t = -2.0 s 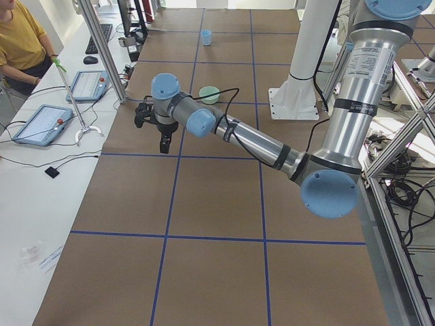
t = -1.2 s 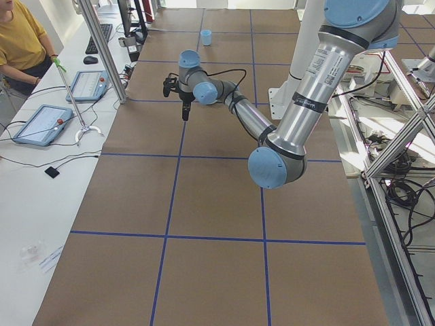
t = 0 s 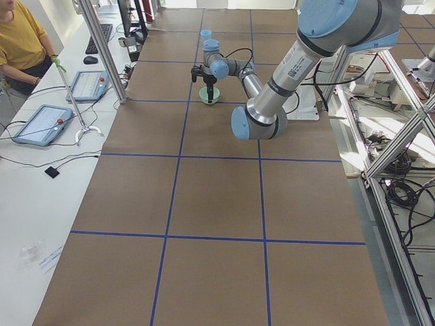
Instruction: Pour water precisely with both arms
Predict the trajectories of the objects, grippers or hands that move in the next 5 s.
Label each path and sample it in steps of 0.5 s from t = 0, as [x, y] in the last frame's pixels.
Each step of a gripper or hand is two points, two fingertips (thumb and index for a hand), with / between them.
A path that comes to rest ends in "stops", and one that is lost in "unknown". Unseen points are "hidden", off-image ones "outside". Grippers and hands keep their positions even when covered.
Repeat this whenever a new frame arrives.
pale green bowl: [209, 95] [209, 95] [209, 95] [209, 95] [209, 95] [209, 95] [209, 95] [208, 94] [206, 93] [200, 97] [191, 105]
robot's left gripper: [210, 103]/[209, 93] [210, 104]/[209, 95] [209, 102]/[209, 98] [209, 101]/[209, 98] [209, 101]/[209, 97] [208, 102]/[208, 99] [207, 104]/[207, 101] [209, 102]/[209, 101] [208, 100]/[208, 100] [200, 98]/[200, 97] [189, 110]/[189, 109]

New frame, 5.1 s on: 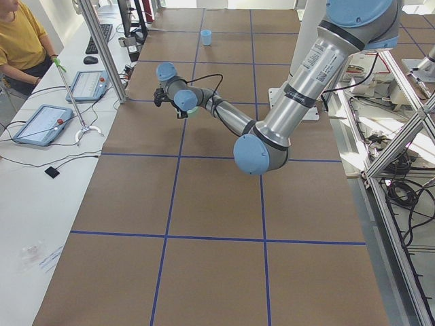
pale green bowl: [188, 107] hidden hidden hidden hidden [213, 169] stops
robot's left gripper: [187, 117]/[187, 116] [190, 145]/[190, 145] [203, 170]/[203, 169] [209, 182]/[209, 181] [209, 184]/[209, 184] [211, 180]/[211, 179] [211, 181]/[212, 174] [206, 182]/[209, 164] [193, 193]/[198, 174] [185, 218]/[193, 197] [189, 232]/[197, 210]

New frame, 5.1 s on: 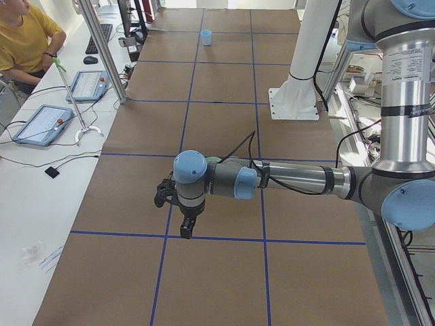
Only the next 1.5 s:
human hand on the left: outside [51, 41]/[54, 45] [71, 47]/[75, 51] [93, 54]/[98, 58]
human hand on the right: [43, 69]/[46, 72] [50, 54]/[48, 59] [53, 53]/[54, 57] [56, 52]/[59, 55]

